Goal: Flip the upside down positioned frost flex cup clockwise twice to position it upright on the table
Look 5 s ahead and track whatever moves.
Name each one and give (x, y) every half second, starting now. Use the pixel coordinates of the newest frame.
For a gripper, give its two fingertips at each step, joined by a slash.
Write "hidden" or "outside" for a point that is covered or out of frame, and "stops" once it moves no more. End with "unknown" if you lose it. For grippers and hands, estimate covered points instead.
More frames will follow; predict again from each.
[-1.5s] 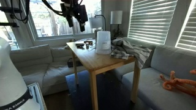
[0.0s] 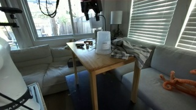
frosted translucent plastic cup: (104, 42) (104, 42) (104, 42) (104, 42) (104, 42) (102, 43) (101, 43) (98, 44) (97, 44) (99, 40) (101, 33)
gripper: (98, 21)/(89, 20) (111, 19)/(101, 19) (112, 22)/(103, 22) (112, 29)/(104, 28) (112, 32)/(105, 30) (110, 34)/(103, 31) (107, 35)/(101, 32) (103, 36)/(98, 33) (101, 36)/(96, 34) (104, 30)/(99, 29) (102, 21)/(96, 23)

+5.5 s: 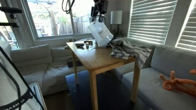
frosted translucent plastic cup: (100, 33) (92, 35) (92, 36) (94, 37) (95, 38) (95, 42) stops
gripper: (100, 22)/(94, 24) (92, 26)/(85, 28) (93, 26)/(85, 28) (97, 30)/(88, 32) (98, 33)/(87, 34) (98, 35)/(86, 35) (93, 28)/(82, 29) (94, 29)/(84, 30) (98, 30)/(92, 31) (101, 31)/(98, 33) (98, 27)/(98, 32)

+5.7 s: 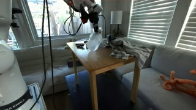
frosted translucent plastic cup: (95, 42) (94, 42) (93, 43) (93, 43) (93, 43) (93, 43) (92, 42) (92, 39) (94, 29) (96, 29) (98, 33)
gripper: (97, 29)/(98, 35) (97, 32)/(97, 34) (96, 31)/(96, 31) (96, 31)/(96, 33) (96, 31)/(95, 36) (95, 33)/(95, 38) (94, 36)/(94, 38) (93, 32)/(93, 33) (93, 20)/(93, 20) (97, 22)/(97, 22) (99, 30)/(99, 30)

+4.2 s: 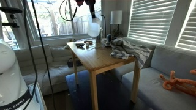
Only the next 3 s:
frosted translucent plastic cup: (95, 25) (97, 31) (97, 35) (97, 36) stops
gripper: (94, 18)/(94, 19) (99, 26)/(98, 26) (99, 32)/(99, 32) (99, 32)/(99, 33) (100, 33)/(98, 33) (100, 25)/(95, 26) (98, 15)/(92, 18)

